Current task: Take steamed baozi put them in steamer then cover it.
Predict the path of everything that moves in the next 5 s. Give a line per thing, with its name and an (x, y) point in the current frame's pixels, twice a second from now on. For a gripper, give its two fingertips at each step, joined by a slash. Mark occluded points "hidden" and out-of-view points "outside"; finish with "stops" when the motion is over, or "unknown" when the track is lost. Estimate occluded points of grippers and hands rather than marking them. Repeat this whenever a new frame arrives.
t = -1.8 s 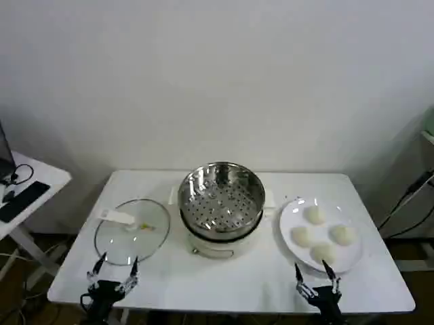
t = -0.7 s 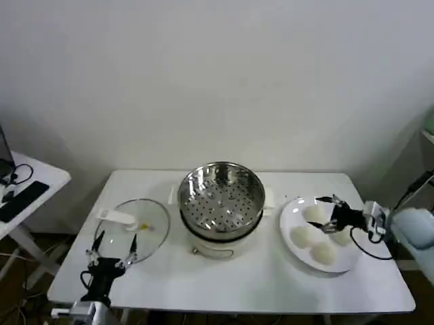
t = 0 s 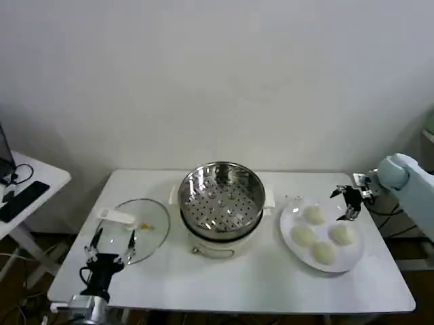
white baozi: (315, 215) (315, 215) (315, 215) (314, 214) (313, 211) (297, 201) (270, 188) (243, 176) (227, 177) (222, 183) (222, 184)
left gripper: (102, 227)/(134, 230) (101, 228)/(132, 231) (99, 229)/(131, 232) (98, 229)/(130, 232) (98, 230)/(130, 233) (98, 230)/(130, 232) (97, 228)/(129, 231) (95, 227)/(128, 229) (92, 228)/(126, 230) stops
right gripper: (336, 219)/(330, 197) (327, 221)/(321, 200) (320, 223)/(313, 203) (319, 223)/(312, 205) (316, 219)/(312, 202) (300, 209)/(294, 192) (275, 195)/(265, 180) (250, 182)/(236, 168) (236, 181)/(220, 170) (231, 185)/(213, 176) (233, 186)/(210, 178)

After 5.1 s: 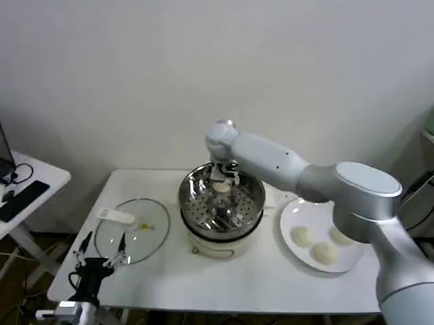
white baozi: (302, 236) (302, 236) (302, 236) (302, 236) (302, 236) (302, 232) (301, 226) (301, 219) (278, 189) (245, 160) (212, 179)
right gripper: (234, 186)/(210, 178) (261, 184)/(240, 171) (288, 182)/(270, 164) (312, 208)/(300, 186) (311, 234)/(301, 212) (308, 241)/(301, 219) (306, 234)/(300, 215) (303, 228)/(299, 210) (279, 198)/(278, 180) (247, 170)/(248, 151) (213, 189)/(215, 170)

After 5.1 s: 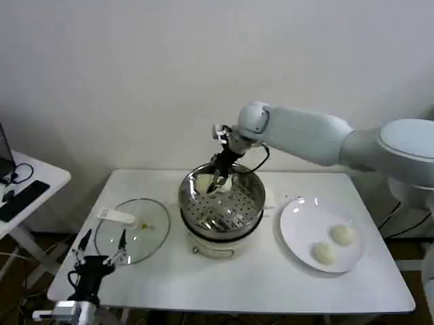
white baozi: (205, 183) (201, 196) (201, 200) stops
right gripper: (207, 193)/(209, 174) (203, 204)/(202, 186) (203, 209)/(202, 190) (203, 211)/(201, 189) (228, 200)/(221, 178) (281, 201)/(268, 178) (316, 222)/(303, 199) (323, 240)/(310, 217) (330, 258)/(317, 235) (331, 264)/(318, 241) (328, 261)/(318, 241)

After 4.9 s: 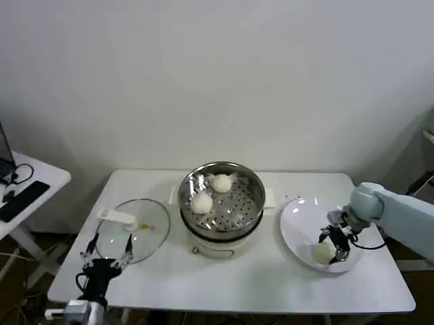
white baozi: (324, 253) (322, 240) (289, 218) (256, 196) (233, 194) (229, 211) (227, 222) stops
right gripper: (329, 263)/(319, 243) (326, 250)/(315, 232) (295, 224)/(280, 209) (264, 198)/(245, 187) (242, 194)/(220, 186) (238, 212)/(217, 204) (237, 224)/(215, 216) (238, 225)/(216, 218) (240, 225)/(215, 218) (243, 222)/(216, 214) (251, 197)/(222, 191)

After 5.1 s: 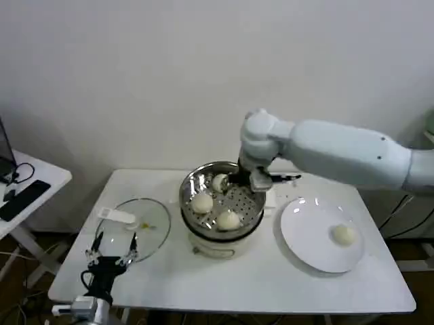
white baozi: (343, 235) (343, 235) (343, 235) (343, 235) (343, 235) (343, 235) (343, 234) (341, 230) (320, 191) (279, 162) (265, 176)
left gripper: (102, 231)/(136, 232) (107, 227)/(140, 229) (112, 223)/(144, 225) (111, 225)/(143, 226) (111, 224)/(143, 226) (111, 224)/(143, 226) (111, 225)/(143, 227) (111, 224)/(143, 226) (116, 220)/(148, 223) stops
right gripper: (252, 192)/(223, 186) (301, 209)/(280, 193) (349, 226)/(338, 200) (359, 242)/(350, 219) (353, 244)/(346, 221) (349, 246)/(342, 223) (347, 244)/(342, 224) (344, 239)/(342, 220) (322, 200)/(323, 181) (281, 171)/(282, 152) (268, 185)/(269, 166)

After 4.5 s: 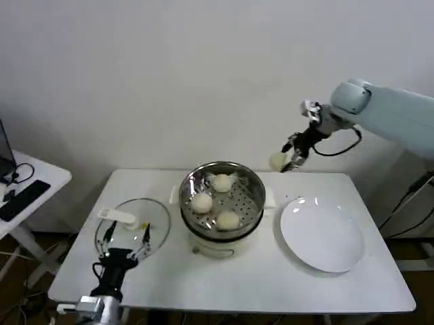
white baozi: (279, 162) (265, 176) (252, 190) (247, 196) stops
right gripper: (281, 171)/(282, 152) (268, 185)/(269, 166) (256, 200)/(256, 180) (251, 206)/(250, 186) (251, 207)/(248, 186) (251, 201)/(246, 180) (252, 186)/(245, 167) (259, 179)/(260, 156) (264, 178)/(275, 155) (279, 189)/(296, 172) (295, 204)/(318, 193)

